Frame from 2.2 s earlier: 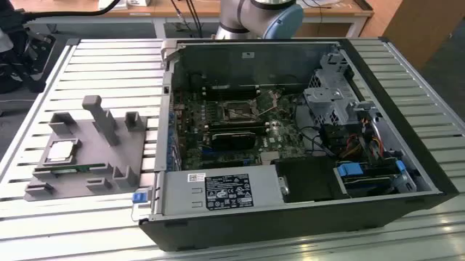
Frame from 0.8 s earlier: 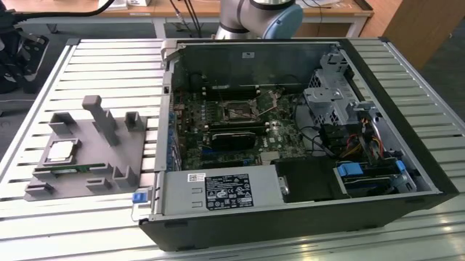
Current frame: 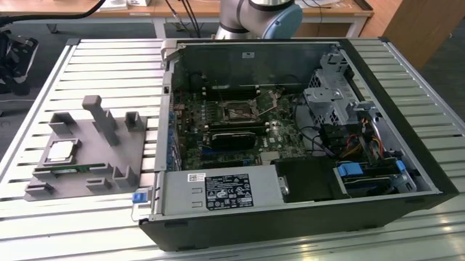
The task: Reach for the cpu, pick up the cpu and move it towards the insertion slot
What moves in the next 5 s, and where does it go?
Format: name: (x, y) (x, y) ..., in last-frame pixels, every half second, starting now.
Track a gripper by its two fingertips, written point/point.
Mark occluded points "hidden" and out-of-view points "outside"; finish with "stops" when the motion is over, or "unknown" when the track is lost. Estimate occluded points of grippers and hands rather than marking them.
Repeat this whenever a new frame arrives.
gripper: (27, 89)/(27, 89) (27, 90)/(27, 90) (29, 92)/(28, 92) (36, 94)/(24, 95) (43, 96)/(19, 97) (47, 97)/(16, 99) (49, 99)/(18, 101) (50, 101)/(20, 102) (52, 103)/(21, 104) (53, 106)/(23, 108) (54, 110)/(25, 112)

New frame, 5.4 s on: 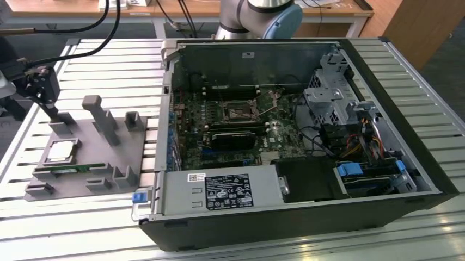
gripper: (56, 113)/(26, 114) (58, 116)/(29, 117) (59, 118)/(31, 120) (61, 120)/(33, 122) (63, 123)/(34, 125) (67, 124)/(33, 127) (70, 127)/(35, 129) (72, 130)/(38, 132) (72, 133)/(39, 135) (73, 135)/(40, 137) (74, 136)/(42, 139)

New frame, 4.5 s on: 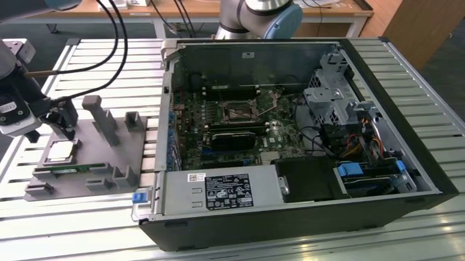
gripper: (73, 135)/(40, 137) (74, 136)/(42, 139) (75, 138)/(43, 140) (76, 140)/(44, 142) (77, 141)/(45, 143) (78, 142)/(47, 144) (79, 143)/(47, 145) (79, 144)/(48, 146) stops

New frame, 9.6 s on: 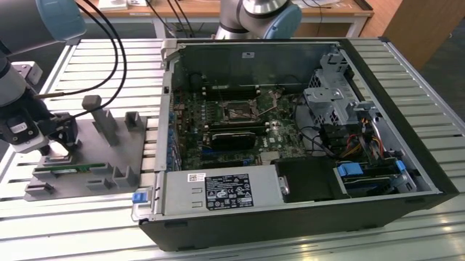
silver square CPU: (59, 149) (58, 148) (57, 147) (55, 146) (54, 145) (53, 144) (52, 143) (51, 142) (50, 140) stops
gripper: (73, 148)/(51, 150) (72, 147)/(50, 149) (72, 147)/(50, 149) (71, 146)/(49, 148) (70, 145)/(48, 147) (70, 144)/(47, 146) (69, 143)/(46, 145) (68, 142)/(45, 144) (67, 141)/(44, 143) stops

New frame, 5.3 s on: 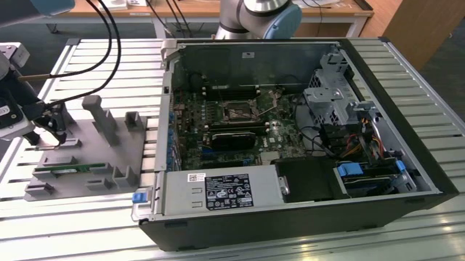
silver square CPU: (47, 138) (46, 137) (45, 136) (44, 135) (44, 134) (43, 133) stops
gripper: (65, 138)/(41, 140) (63, 137)/(40, 139) (62, 136)/(39, 137) (62, 135)/(38, 137) (61, 134)/(37, 136) (60, 133)/(36, 135) (60, 132)/(35, 134) stops

